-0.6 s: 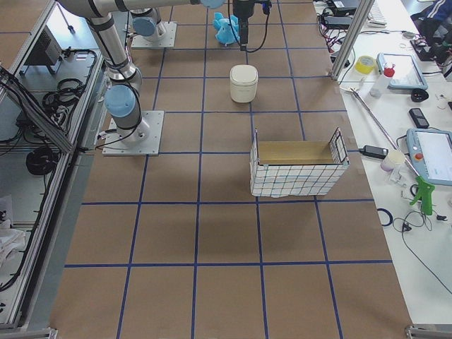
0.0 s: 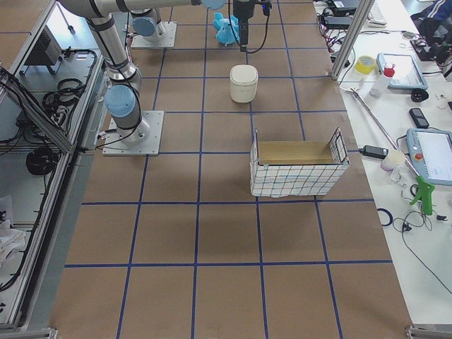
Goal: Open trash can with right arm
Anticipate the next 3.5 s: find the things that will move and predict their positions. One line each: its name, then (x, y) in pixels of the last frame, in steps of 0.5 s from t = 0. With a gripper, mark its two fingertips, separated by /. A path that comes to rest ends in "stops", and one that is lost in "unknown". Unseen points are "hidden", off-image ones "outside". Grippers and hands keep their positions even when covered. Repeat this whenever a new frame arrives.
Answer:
black robot gripper: (243, 52)/(243, 51) (244, 56)/(244, 55) (245, 60)/(245, 58) (247, 62)/(247, 61) (247, 59)/(247, 58) (248, 56)/(248, 54) (251, 52)/(251, 51) (254, 49)/(254, 47)

